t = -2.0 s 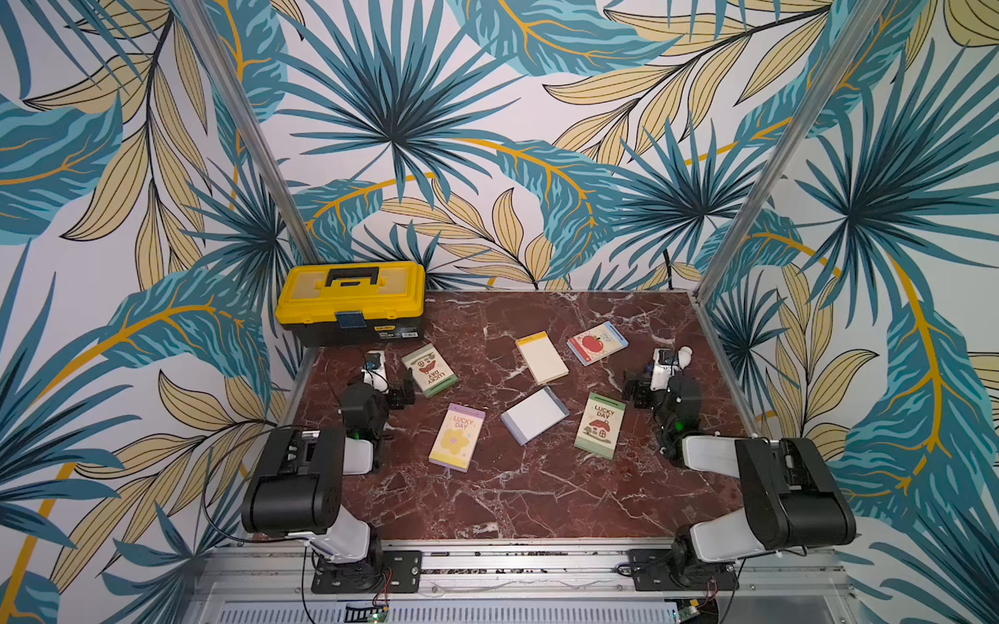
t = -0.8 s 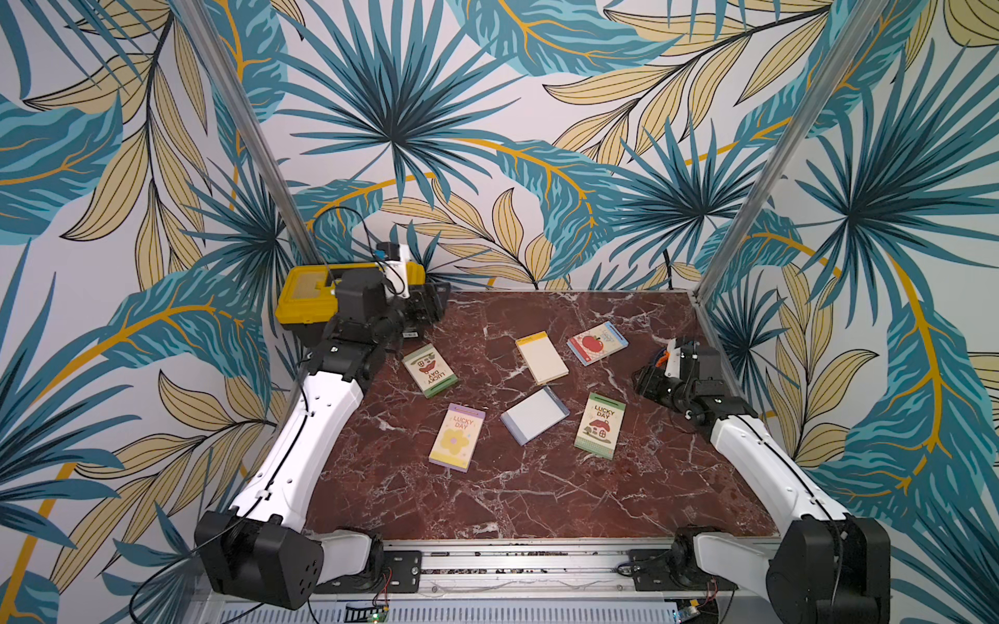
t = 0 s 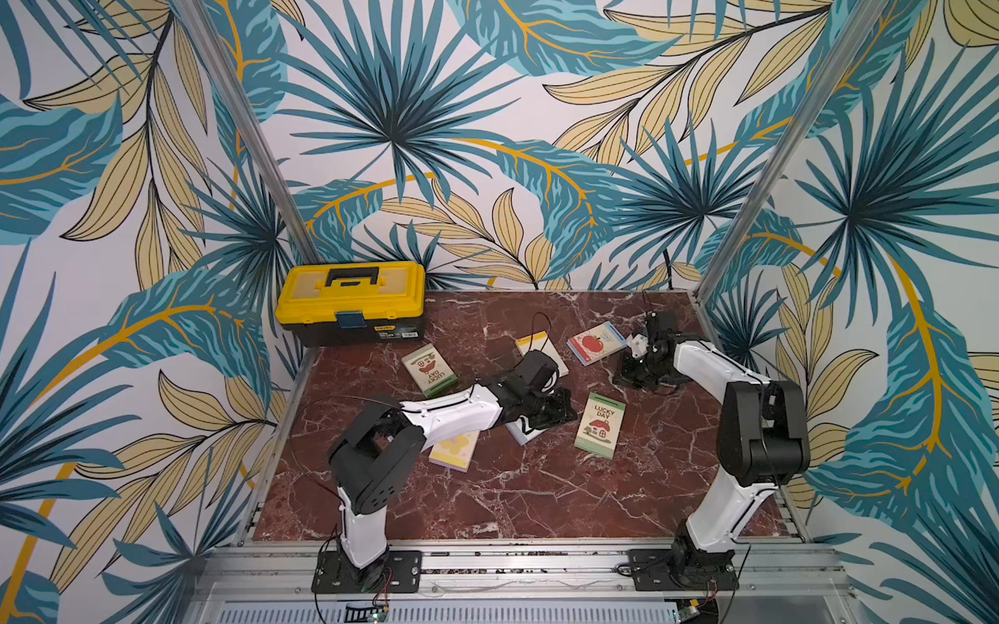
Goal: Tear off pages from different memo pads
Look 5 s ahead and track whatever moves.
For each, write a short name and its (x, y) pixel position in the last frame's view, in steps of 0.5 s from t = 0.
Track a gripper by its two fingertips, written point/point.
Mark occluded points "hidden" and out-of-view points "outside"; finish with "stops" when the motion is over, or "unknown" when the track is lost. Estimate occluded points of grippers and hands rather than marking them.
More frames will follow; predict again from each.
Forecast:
green Lucky Day memo pad: (599, 424) (599, 424) (596, 438) (593, 444) stops
left gripper: (578, 412)/(568, 421) (601, 441)/(595, 452) (582, 460)/(573, 471) (568, 456)/(558, 468) (560, 456)/(550, 469) (544, 460)/(532, 473) (534, 463)/(519, 477) stops
right gripper: (621, 368)/(626, 381) (620, 382)/(626, 395) (618, 407)/(627, 418) (615, 411)/(625, 421) (596, 427)/(606, 437) (568, 441)/(577, 448) (554, 441)/(564, 448) stops

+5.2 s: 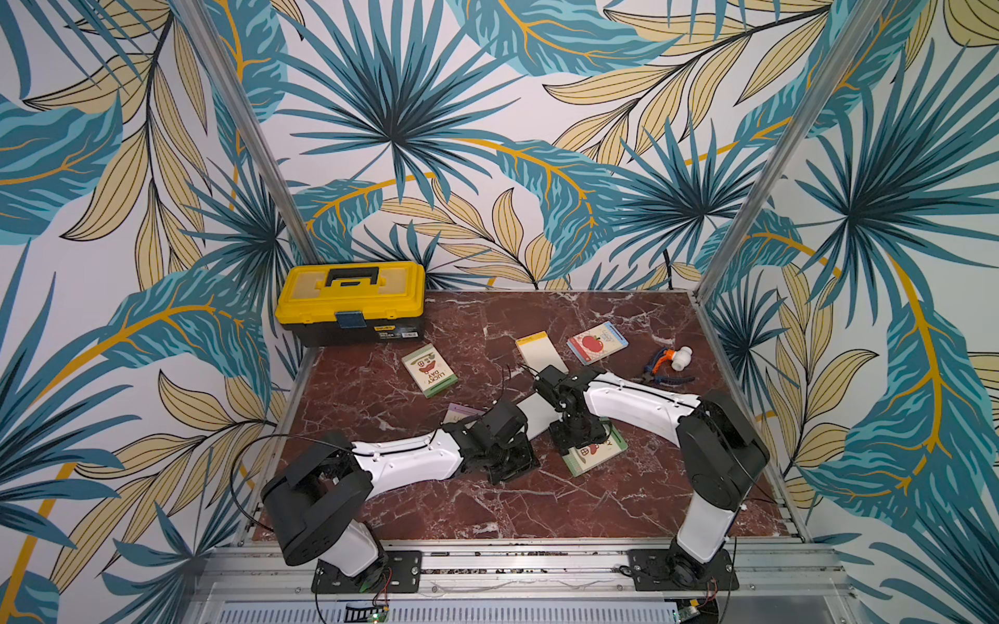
left gripper: (537, 463)/(521, 477) (539, 463)/(523, 477) (540, 463)/(524, 477) (551, 459)/(539, 471) (570, 448)/(562, 459) stops

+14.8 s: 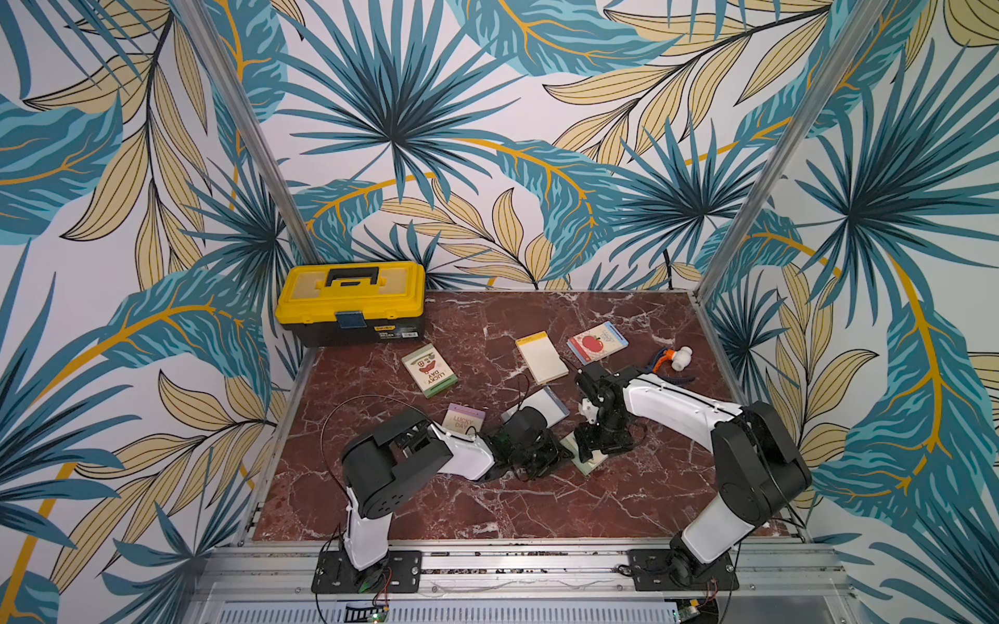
green Lucky Day memo pad: (595, 445) (595, 444) (596, 443) (596, 443) (596, 443) (597, 442) (598, 441) (609, 434) (609, 431) (613, 434) (617, 436)
left gripper: (573, 452)/(567, 460) (579, 452)/(572, 460) (585, 451)/(577, 459) (588, 450)/(580, 458) (587, 447)/(579, 456) (590, 440)/(582, 451) (596, 432)/(588, 445) (598, 422)/(590, 432) (604, 419)/(595, 428) (604, 424)/(594, 435) (604, 427)/(593, 438)
right gripper: (581, 456)/(590, 460) (584, 451)/(594, 456) (588, 446)/(597, 452) (590, 444)/(599, 450) (589, 445)/(598, 450) (591, 443)/(601, 448) (601, 433)/(610, 439) (632, 409)/(640, 415) (637, 405)/(644, 411) (658, 411)/(665, 420) (676, 418)/(681, 429)

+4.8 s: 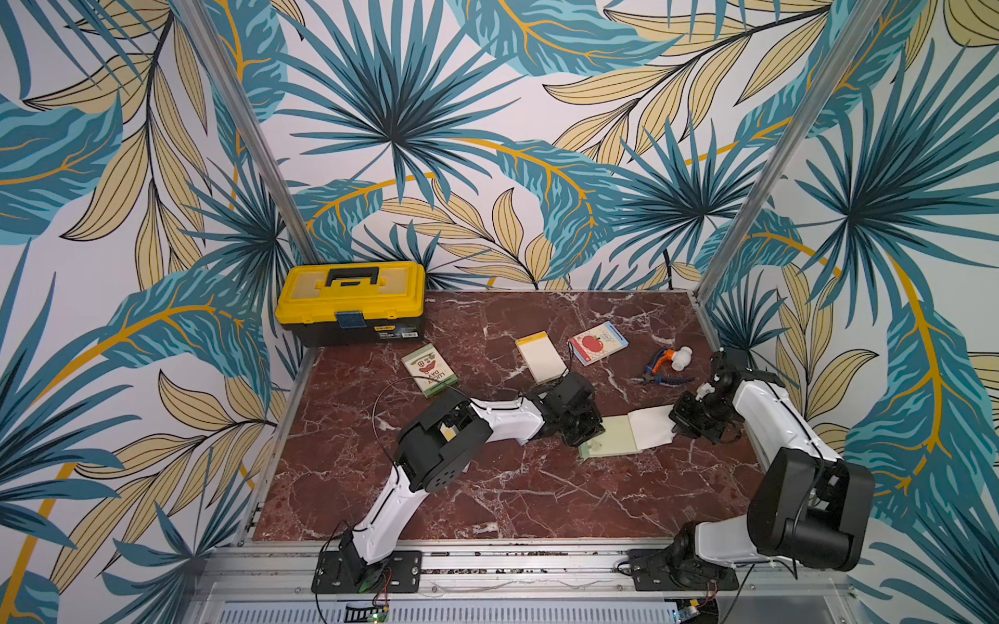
left gripper: (604, 427)/(593, 438) (603, 427)/(592, 438) (602, 427)/(591, 438) (608, 424)/(596, 435) (618, 420)/(607, 435) (622, 414)/(613, 434) (635, 410)/(626, 426) (627, 417)/(619, 427) stops
right gripper: (671, 415)/(677, 426) (682, 422)/(686, 433) (683, 423)/(687, 434) (675, 423)/(678, 433) (675, 425)/(677, 435) (673, 424)/(675, 433) (669, 430)/(670, 439) (666, 434)/(667, 444) (659, 443)/(660, 452) (649, 449)/(652, 458) (640, 456)/(645, 465)

